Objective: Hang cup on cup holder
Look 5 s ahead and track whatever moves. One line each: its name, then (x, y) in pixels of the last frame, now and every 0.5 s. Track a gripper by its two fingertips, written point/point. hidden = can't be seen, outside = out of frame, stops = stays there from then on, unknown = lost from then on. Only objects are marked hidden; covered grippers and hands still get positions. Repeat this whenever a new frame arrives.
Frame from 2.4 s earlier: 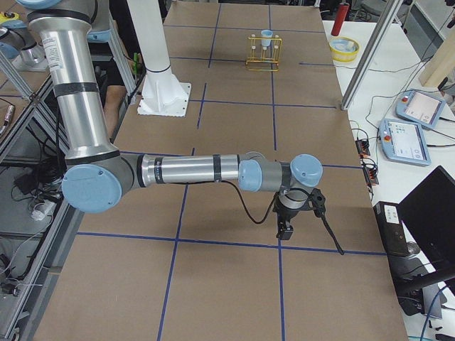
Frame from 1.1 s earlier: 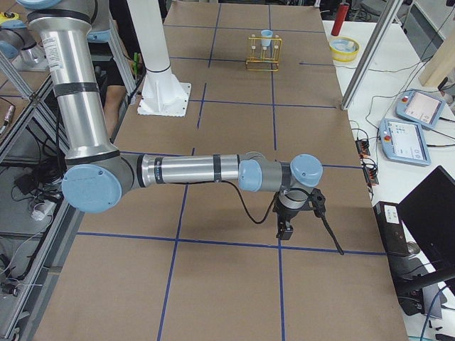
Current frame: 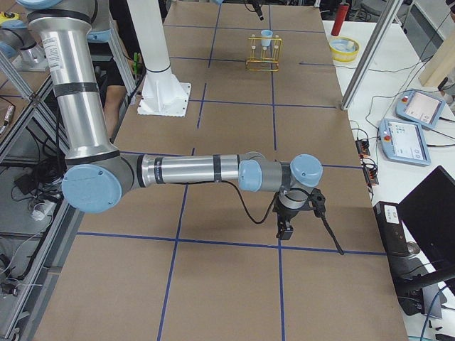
robot's left gripper: (257, 16)/(260, 22) (254, 30)/(258, 36) (257, 29)/(262, 35) (256, 32)/(261, 38) (257, 33)/(261, 39) (259, 36)/(263, 43) (259, 38)/(264, 45) stops

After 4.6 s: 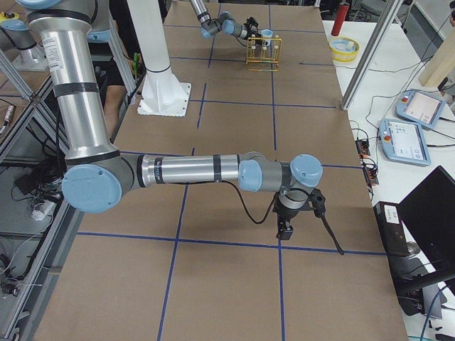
light blue cup: (267, 38) (267, 38) (267, 38) (267, 38) (268, 37) (269, 36) (269, 25) (269, 13) (267, 5) (265, 1) (263, 1)
robot's left gripper: (260, 40)/(265, 46) (261, 40)/(266, 46) (261, 40)/(266, 46) (263, 39)/(268, 46) (265, 40)/(269, 45) (267, 39)/(271, 43) (270, 28)/(273, 32) (268, 17)/(270, 19) (266, 11)/(268, 7) (265, 8)/outside (264, 7)/outside

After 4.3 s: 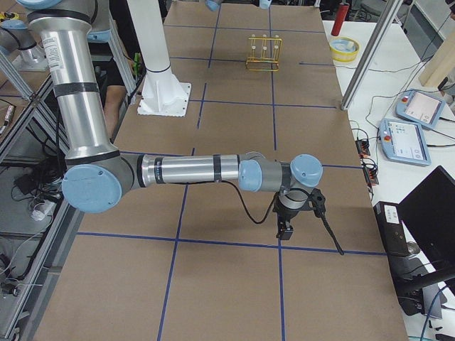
light blue cup: (265, 1) (264, 1) (262, 1) (261, 2) (261, 8) (260, 15) (260, 21) (260, 25) (258, 27) (256, 31) (254, 37)
robot's left gripper: (266, 9)/(269, 3) (265, 7)/outside (263, 9)/outside (260, 11)/(264, 1) (260, 14)/(261, 7) (262, 19)/(262, 13) (264, 25)/(264, 20) (264, 28)/(264, 24) (262, 30)/(261, 26) stops

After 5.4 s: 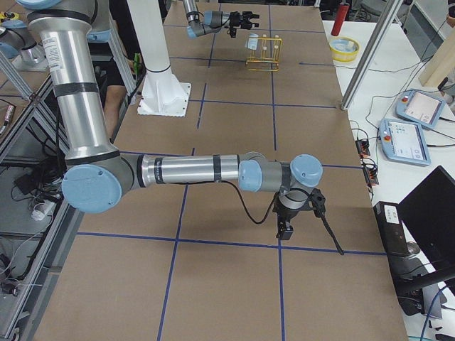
robot's left gripper: (257, 27)/(258, 19) (254, 25)/(258, 11) (259, 20)/(265, 4) (263, 10)/outside outside outside outside outside outside outside outside

